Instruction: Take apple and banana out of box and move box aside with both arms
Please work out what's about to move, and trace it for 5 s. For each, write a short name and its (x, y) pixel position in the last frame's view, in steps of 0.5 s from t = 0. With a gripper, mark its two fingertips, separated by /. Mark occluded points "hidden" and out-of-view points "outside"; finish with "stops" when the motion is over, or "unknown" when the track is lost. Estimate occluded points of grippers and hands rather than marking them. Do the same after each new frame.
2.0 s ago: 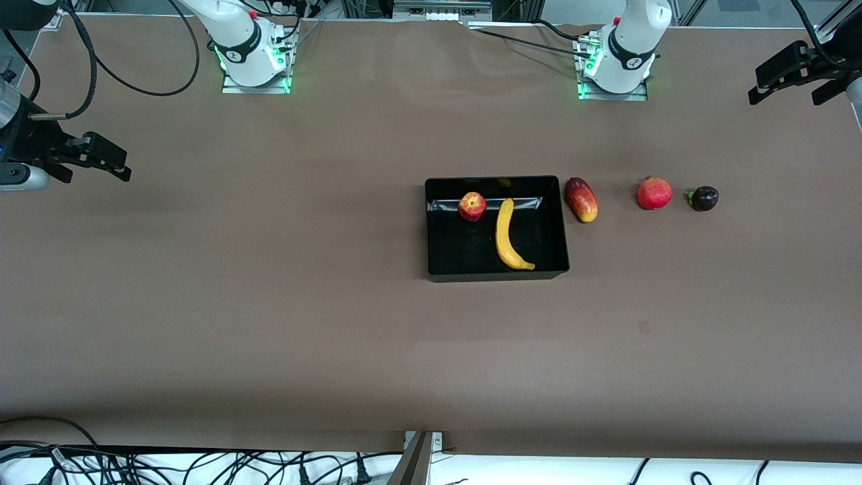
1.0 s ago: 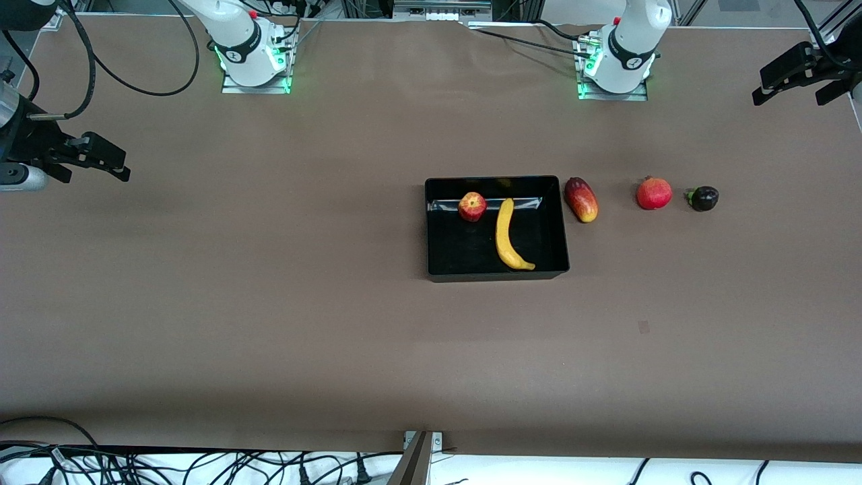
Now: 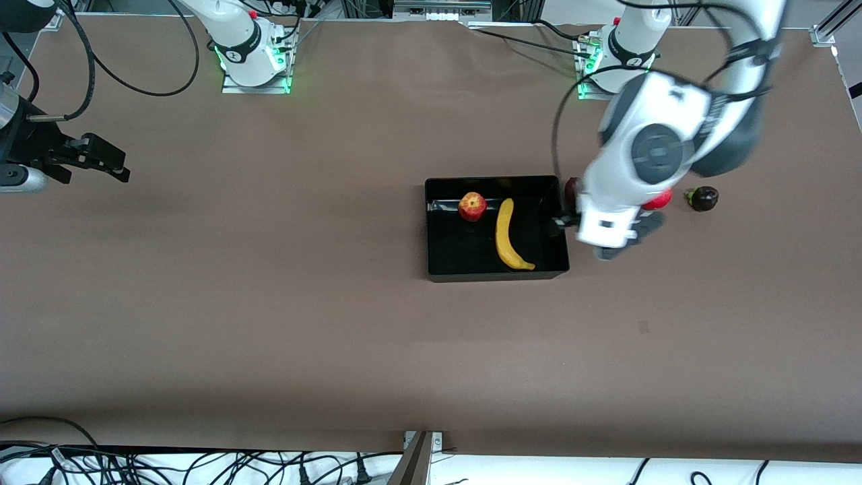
red-yellow apple: (471, 206) hidden hidden hidden hidden hidden hidden hidden (673, 293) stops
robot's left gripper: (554, 228)/(589, 204) (477, 217)/(510, 199) (456, 212)/(488, 197) (456, 216)/(486, 202) (456, 212)/(483, 199) (458, 209)/(478, 198) (502, 216)/(526, 203) (629, 265)/(656, 256) (656, 297)/(681, 291) (648, 285)/(685, 278) (586, 229)/(625, 214)

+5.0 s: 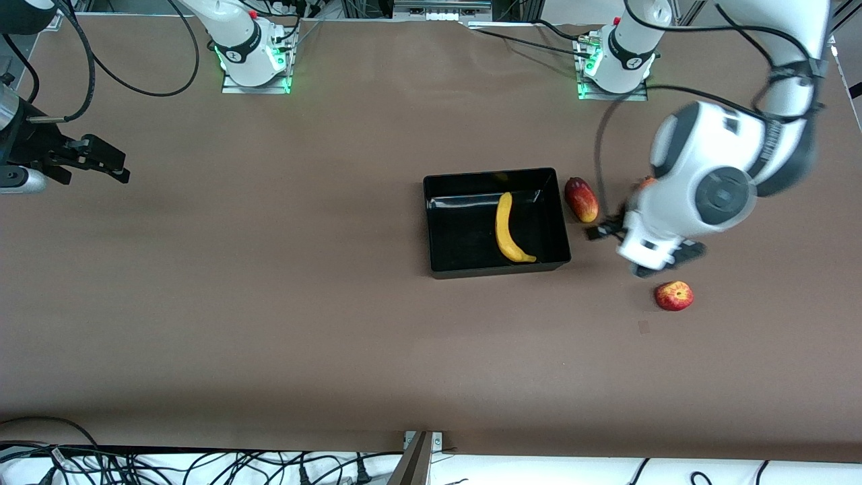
yellow banana: (509, 230) (509, 230) (509, 230) (509, 230) (511, 225) (547, 198) (650, 198) (726, 245) (734, 281) (732, 289) (732, 291)
robot's left gripper: (594, 232)/(633, 216) (531, 241)/(565, 223) (504, 248)/(534, 230) (498, 249)/(527, 233) (503, 245)/(515, 238) (531, 223)/(544, 216) (624, 217)/(641, 212) (721, 261)/(738, 260) (718, 293)/(732, 293) (715, 302)/(731, 301) (719, 294)/(758, 293)

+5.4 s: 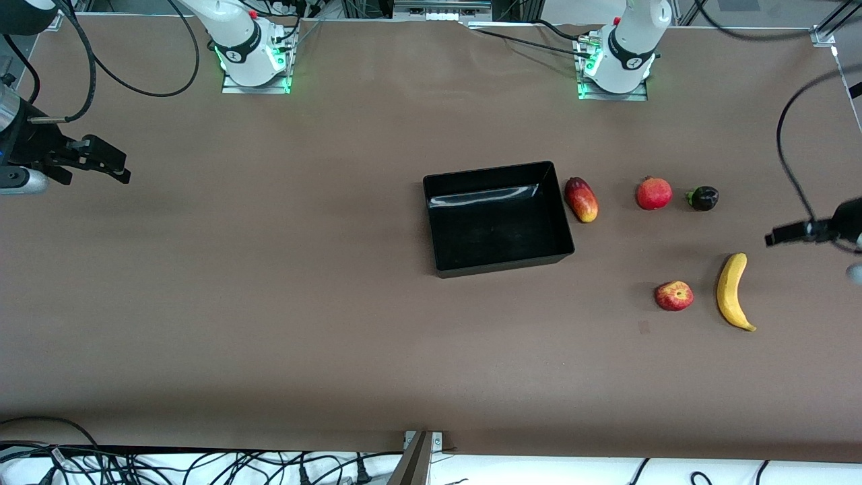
black box: (497, 220) (497, 220) (497, 220) (497, 220) (497, 220) (497, 220) (497, 220) (468, 227) (321, 242) (277, 245) (264, 244)
robot's left gripper: (768, 240)/(813, 238) (768, 153)/(822, 159) (739, 125)/(795, 126) (744, 105)/(801, 106) (740, 105)/(797, 106) (737, 115)/(793, 115) (743, 108)/(800, 107) (742, 110)/(798, 110) (751, 115)/(808, 113) stops
robot's right gripper: (72, 179)/(125, 178) (73, 180)/(125, 178) (144, 178)/(192, 171) (290, 213)/(332, 203) (400, 220)/(437, 210) (417, 223)/(451, 212) (424, 228)/(437, 224) (399, 240)/(401, 240) (248, 255)/(250, 255) (175, 254)/(177, 254) (186, 250)/(189, 250)

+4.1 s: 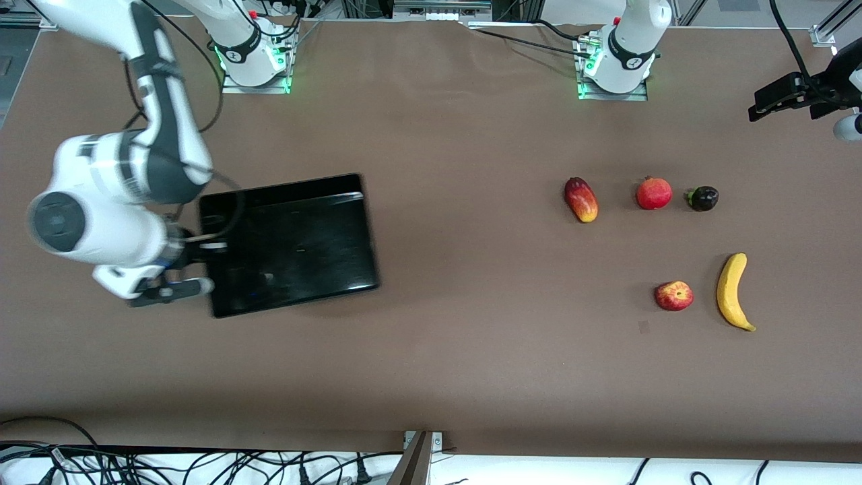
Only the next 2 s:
black box: (288, 245) (274, 245) (260, 244) stops
robot's right gripper: (215, 257)/(217, 257) (177, 253)/(179, 253) (184, 249)/(191, 248) (146, 243)/(182, 238) (101, 210)/(150, 201)

